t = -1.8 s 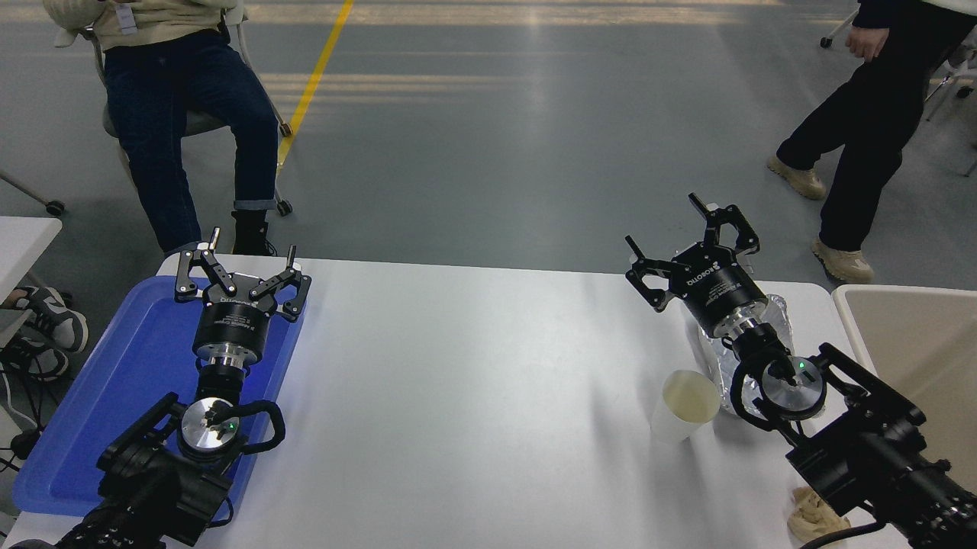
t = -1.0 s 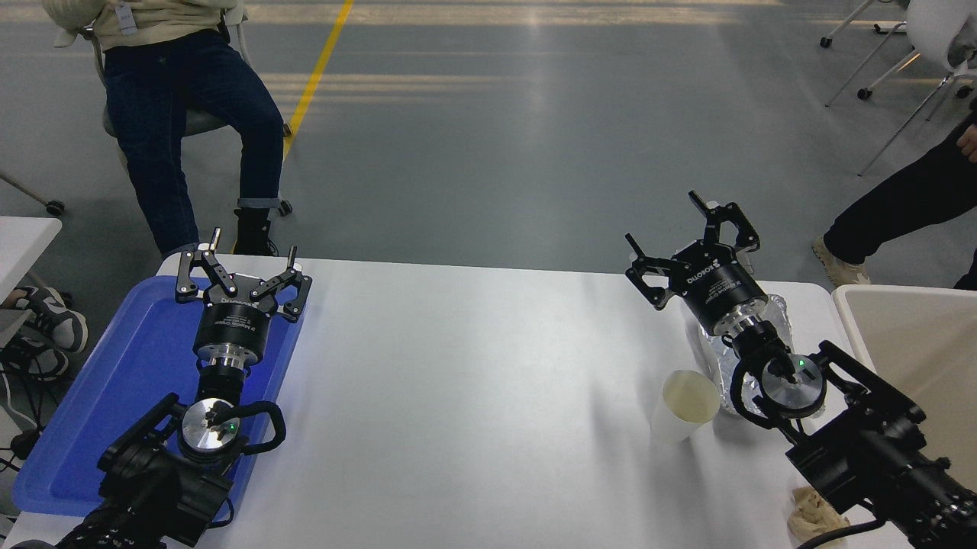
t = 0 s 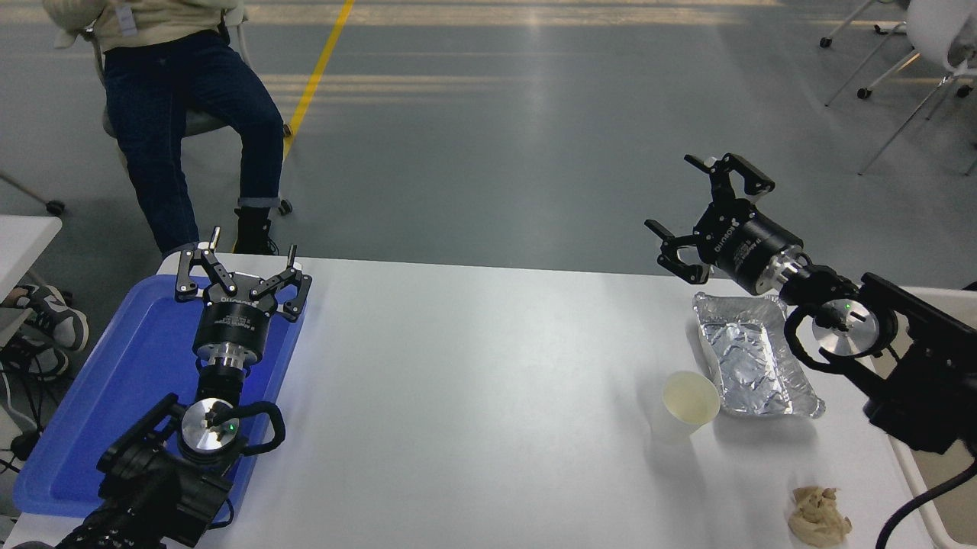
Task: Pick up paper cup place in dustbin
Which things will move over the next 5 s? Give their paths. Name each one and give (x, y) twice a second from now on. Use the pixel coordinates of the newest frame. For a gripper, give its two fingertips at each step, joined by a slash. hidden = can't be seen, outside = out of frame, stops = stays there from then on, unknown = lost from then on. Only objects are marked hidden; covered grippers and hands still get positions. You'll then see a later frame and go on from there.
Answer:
robot's right gripper: (683, 161)/(646, 220) (680, 185)/(676, 248) (684, 242)/(725, 285) (717, 309)/(781, 322) (737, 328)/(811, 319) (735, 326)/(812, 309) (731, 326)/(804, 310) (713, 348)/(777, 336) (695, 378)/(756, 370) (693, 400)/(746, 393) (714, 406)/(714, 406)

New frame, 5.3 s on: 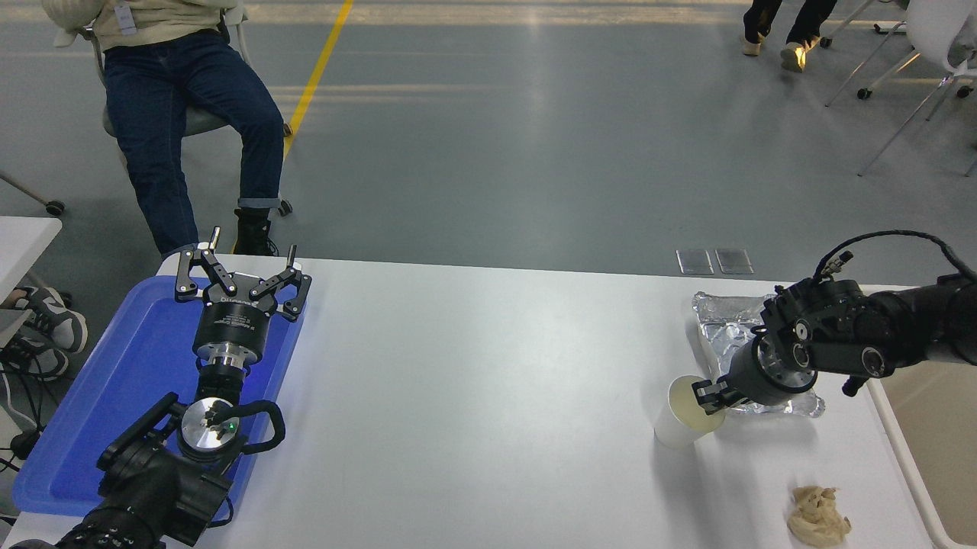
white paper cup: (688, 410) (698, 386) (723, 353) (729, 317) (745, 302) (822, 293) (934, 293) hidden hidden (964, 405) (936, 424)
robot's right gripper: (712, 408)/(712, 408) (720, 389)/(720, 389) (748, 345)/(748, 345) (756, 306)/(756, 306) (765, 296)/(765, 296) (849, 289)/(849, 289) outside outside outside outside (971, 432)/(971, 432)

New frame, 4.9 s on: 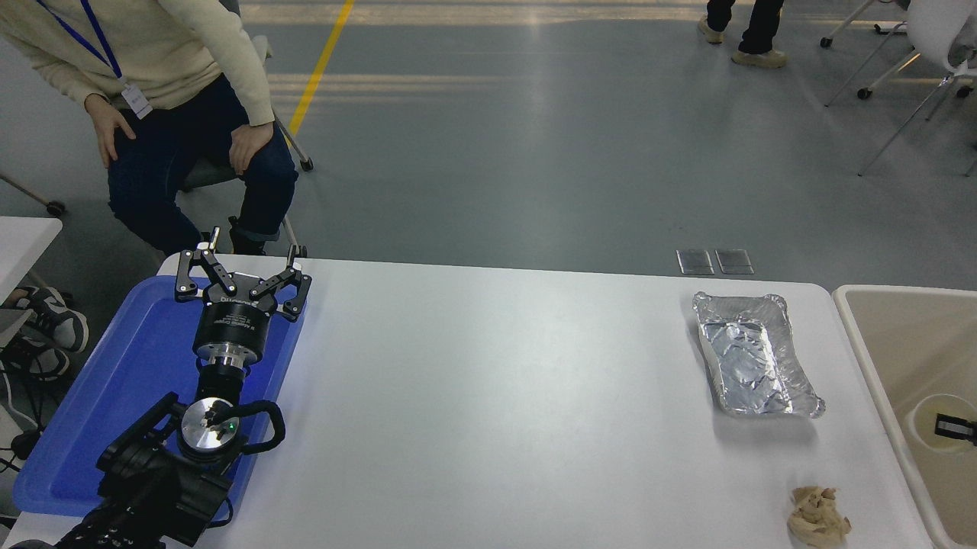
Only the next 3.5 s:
robot's right gripper: outside (922, 421)/outside (913, 387)/outside (890, 309)/(961, 329) (842, 262)/(910, 276) (805, 268)/(875, 273) (746, 278)/(817, 276) (664, 309)/(733, 302)

